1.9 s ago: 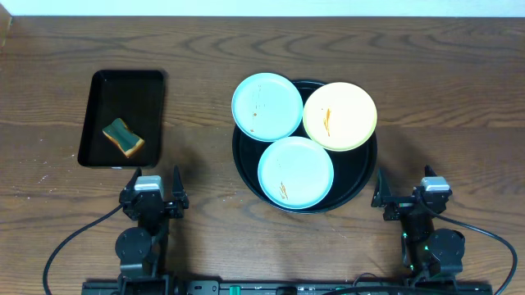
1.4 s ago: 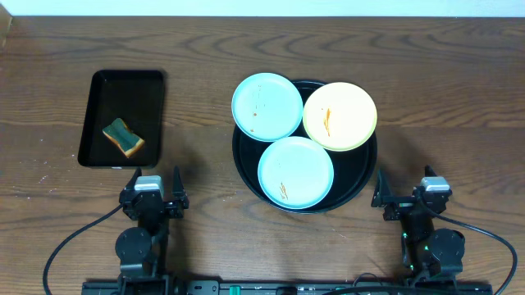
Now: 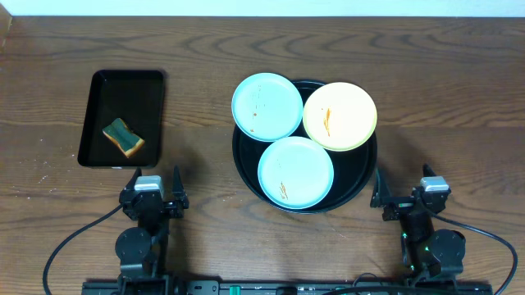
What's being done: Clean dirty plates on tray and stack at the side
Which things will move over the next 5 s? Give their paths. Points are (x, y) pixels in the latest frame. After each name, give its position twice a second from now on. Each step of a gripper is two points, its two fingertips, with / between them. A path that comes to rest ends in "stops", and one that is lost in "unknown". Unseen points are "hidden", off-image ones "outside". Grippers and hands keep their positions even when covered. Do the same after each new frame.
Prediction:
robot's left gripper: (142, 169)/(175, 167) (137, 166)/(171, 163) (130, 160)/(166, 156) (130, 137)/(166, 133) (130, 141)/(165, 133) (121, 141)/(151, 125) (116, 131)/(138, 113) (111, 143)/(131, 127) (113, 142)/(131, 129) (115, 139)/(129, 128) (121, 142)/(129, 136)
robot's right gripper: (378, 169)/(422, 166) (373, 167)/(417, 159) (377, 159)/(424, 148) (367, 129)/(411, 115) (347, 127)/(383, 123) (340, 132)/(373, 129) (341, 139)/(374, 138) (342, 141)/(375, 141) (342, 145)/(375, 145) (342, 149)/(376, 149) (342, 149)/(376, 149)

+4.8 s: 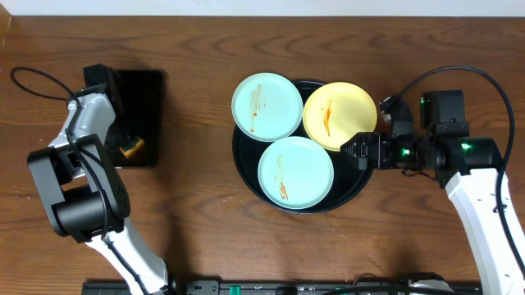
green and orange sponge: (123, 138) (125, 138) (134, 128) (145, 114) (207, 115) (236, 131) (258, 146) (275, 165) (281, 170) (288, 179) (287, 175)
robot's left gripper: (118, 144)/(131, 134) (124, 139)/(126, 138) (115, 117)/(117, 116) (144, 111)/(145, 111) (205, 117)/(207, 116) (241, 135)/(242, 134) (258, 143)/(260, 143) (273, 166)/(275, 165) (277, 171)/(278, 171) (287, 180)/(289, 180) (278, 170)/(279, 170)
robot's right gripper: (342, 149)/(376, 149) (342, 149)/(376, 149) (342, 146)/(375, 146) (343, 151)/(373, 154) (340, 170)/(355, 173) (331, 175)/(339, 177) (331, 175)/(331, 175) stops

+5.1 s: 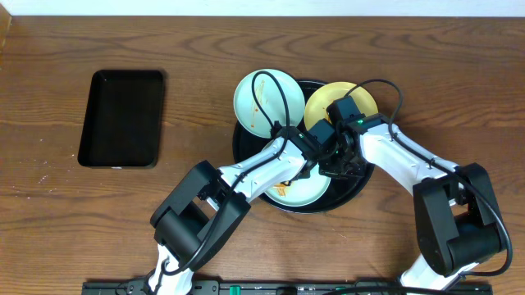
green and orange sponge: (286, 175) (286, 174) (287, 174) (286, 167) (283, 160) (287, 171) (294, 175) (292, 163) (287, 159) (293, 166) (288, 162)
light blue plate: (294, 170) (294, 170) (296, 170) (297, 165) (297, 161) (299, 166) (298, 164) (294, 157) stops
light blue plate: (269, 103) (269, 103) (269, 104) (274, 98) (274, 94) (265, 102) (268, 99) (279, 88) stops
yellow plate: (341, 116) (341, 116) (341, 115) (345, 112) (345, 108) (337, 107) (339, 107) (348, 109) stops
round black tray: (304, 146) (304, 146) (305, 145) (307, 140) (307, 137) (304, 140) (305, 139) (308, 134) stops
robot's left gripper: (277, 170)/(279, 170) (276, 171)/(278, 171) (276, 173)/(277, 173) (282, 158)/(283, 158) (278, 159)/(280, 159) (288, 173)/(290, 173) (293, 176)/(295, 176) (275, 155)/(276, 155) (282, 147)/(283, 147) (292, 166)/(293, 166) (274, 146)/(276, 146)
robot's right gripper: (330, 174)/(330, 174) (330, 173)/(330, 173) (330, 171)/(330, 171) (333, 167)/(333, 167) (333, 161)/(333, 161) stops

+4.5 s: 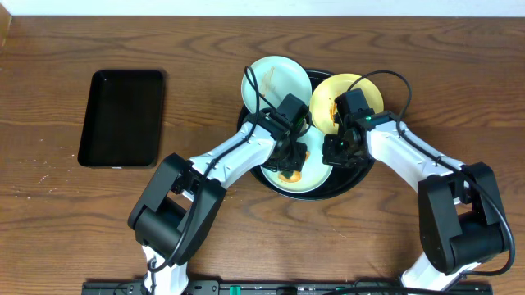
green and orange sponge: (293, 166) (288, 162) (283, 157) hidden hidden hidden hidden hidden hidden hidden hidden
light blue plate: (296, 158) (296, 158) (296, 159) (296, 159) (308, 144) (320, 129) (328, 121) (351, 150) (377, 187) (399, 217) (399, 217)
robot's left gripper: (292, 166)/(293, 166) (274, 146)/(276, 146) (294, 163)/(296, 164) (262, 145)/(264, 145) (232, 112)/(234, 112) (217, 109)/(219, 109) stops
robot's right gripper: (332, 160)/(332, 160) (332, 161)/(332, 161) (333, 161)/(333, 161) (331, 162)/(331, 162) (340, 144)/(340, 144) (368, 126)/(368, 126) (362, 121)/(362, 121) (363, 117)/(363, 117) (349, 129)/(349, 129) (346, 135)/(370, 136) (390, 154)/(415, 165)

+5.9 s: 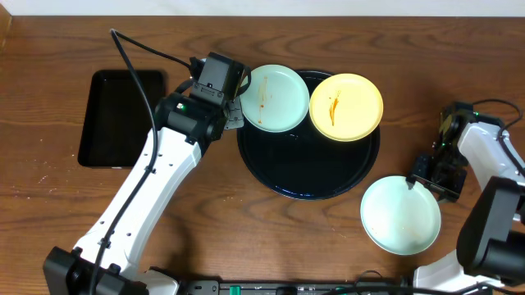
light blue plate: (400, 216) (400, 223) (400, 231) (400, 236) (399, 238) (401, 237) (410, 229) (429, 213) (429, 213) (429, 213) (429, 191)
robot's right gripper: (413, 189)/(439, 201) (423, 186)/(444, 196) (403, 182)/(423, 192) (395, 188)/(413, 197) (411, 174)/(429, 184) (418, 208)/(429, 217) (426, 210)/(436, 219) (455, 159)/(463, 169) (431, 153)/(450, 167) (410, 181)/(436, 197) (422, 166)/(447, 182)

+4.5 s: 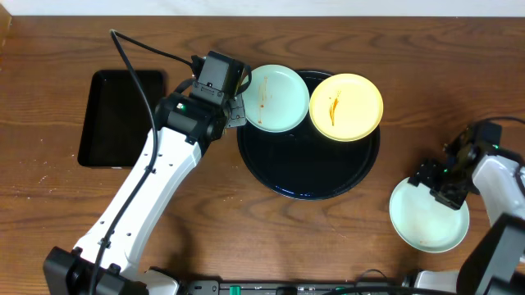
green and orange sponge: hidden hidden hidden hidden hidden hidden (232, 120) (248, 134) (256, 141) (242, 139) (228, 137)
light blue plate: (429, 213) (429, 191) (431, 170) (434, 159) (438, 155) stops
yellow plate: (346, 107) (346, 107) (346, 107) (346, 107) (346, 107) (346, 107) (346, 107) (346, 107) (347, 109) (337, 112) (326, 114)
round black tray: (308, 134) (308, 134) (308, 134) (308, 134) (308, 134) (308, 134) (308, 134) (308, 134) (308, 134) (296, 134) (284, 134)
robot's left gripper: (221, 106)/(223, 106) (221, 106)/(223, 106) (221, 106)/(223, 106) (221, 106)/(223, 106) (221, 106)/(223, 106) (221, 107)/(223, 107) (230, 116)/(232, 115) (246, 132)/(248, 132) (256, 139)/(257, 139) (249, 143)/(250, 143) (217, 134)/(218, 134)
robot's right gripper: (410, 181)/(436, 197) (422, 166)/(447, 182) (440, 139)/(459, 158) (444, 126)/(458, 148) (446, 117)/(458, 138) (436, 93)/(452, 109) (356, 113)/(378, 122) (364, 115)/(387, 124) stops

